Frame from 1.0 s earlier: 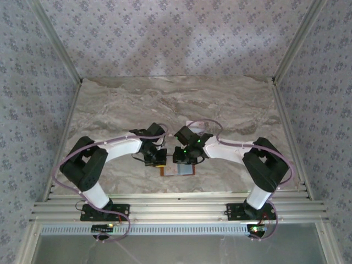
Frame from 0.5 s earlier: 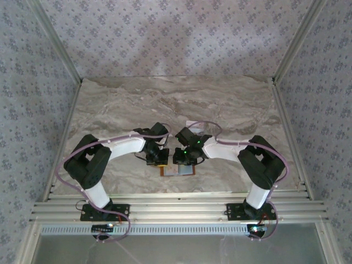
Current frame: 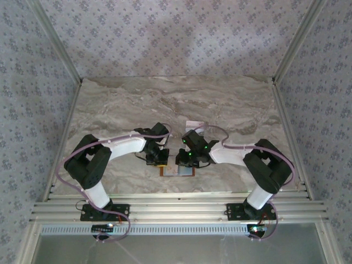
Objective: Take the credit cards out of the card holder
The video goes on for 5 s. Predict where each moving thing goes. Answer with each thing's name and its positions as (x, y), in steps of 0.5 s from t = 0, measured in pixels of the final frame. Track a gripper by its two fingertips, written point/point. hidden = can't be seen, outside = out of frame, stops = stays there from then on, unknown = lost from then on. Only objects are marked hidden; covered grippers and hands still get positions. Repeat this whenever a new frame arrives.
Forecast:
pale pink credit card: (172, 164) (176, 163) (177, 163) (179, 162) (184, 155) (189, 140) (195, 125) (196, 123) (198, 122) (195, 123) (195, 127)
robot's left gripper: (164, 165)/(164, 165) (164, 165)/(164, 165) (164, 165)/(164, 165) (164, 165)/(164, 165) (163, 164)/(164, 164) (164, 159)/(166, 159) (161, 160)/(163, 160) (157, 161)/(158, 161) (154, 160)/(156, 160) (151, 163)/(152, 162) (149, 163)/(150, 163)
robot's right gripper: (177, 163)/(178, 163) (181, 159)/(182, 160) (179, 159)/(180, 160) (178, 161)/(179, 161) (188, 157)/(188, 157) (196, 142)/(196, 142) (199, 124)/(199, 124) (200, 126)/(200, 126) (198, 120)/(198, 120) (194, 120)/(194, 120) (194, 127)/(194, 125)

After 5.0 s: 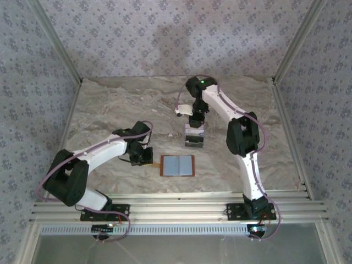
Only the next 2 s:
robot's left gripper: (149, 163)/(150, 163) (148, 162)/(149, 162) (131, 158)/(147, 154) (100, 142)/(119, 136) (93, 138)/(112, 133)
robot's right gripper: (194, 127)/(194, 125) (194, 120)/(195, 115) (201, 122)/(213, 107) (230, 133)/(249, 128) (235, 127)/(255, 127)

